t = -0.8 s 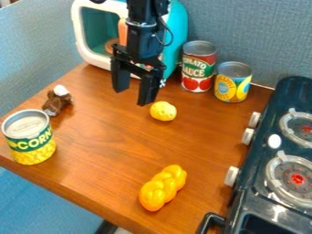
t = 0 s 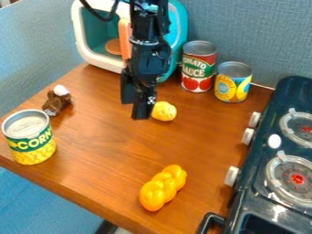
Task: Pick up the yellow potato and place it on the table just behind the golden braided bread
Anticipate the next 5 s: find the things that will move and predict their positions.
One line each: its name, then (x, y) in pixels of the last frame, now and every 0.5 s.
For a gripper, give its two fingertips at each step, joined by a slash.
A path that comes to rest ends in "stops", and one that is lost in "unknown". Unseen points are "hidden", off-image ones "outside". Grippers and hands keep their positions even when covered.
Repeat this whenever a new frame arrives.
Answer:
yellow potato: (163, 111) (163, 111) (165, 113) (169, 116) (168, 115) (167, 114) (175, 110) (185, 112) (194, 133) (196, 144) (195, 145)
black robot gripper: (127, 103)/(140, 119) (136, 100)/(147, 116) (145, 99)/(154, 116) (153, 101)/(161, 119) (154, 105)/(164, 121) (154, 116)/(166, 129) (160, 117)/(175, 128) (169, 121)/(188, 131) (178, 142)/(199, 153) (180, 154)/(202, 164) (179, 156)/(201, 165)

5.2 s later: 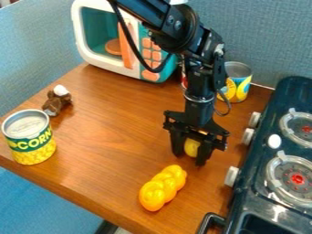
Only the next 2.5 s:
black robot gripper: (179, 156)/(200, 166) (172, 154)/(199, 167) (171, 153)/(200, 167) (138, 127)/(167, 142) (106, 101)/(133, 118) (80, 80)/(107, 98)

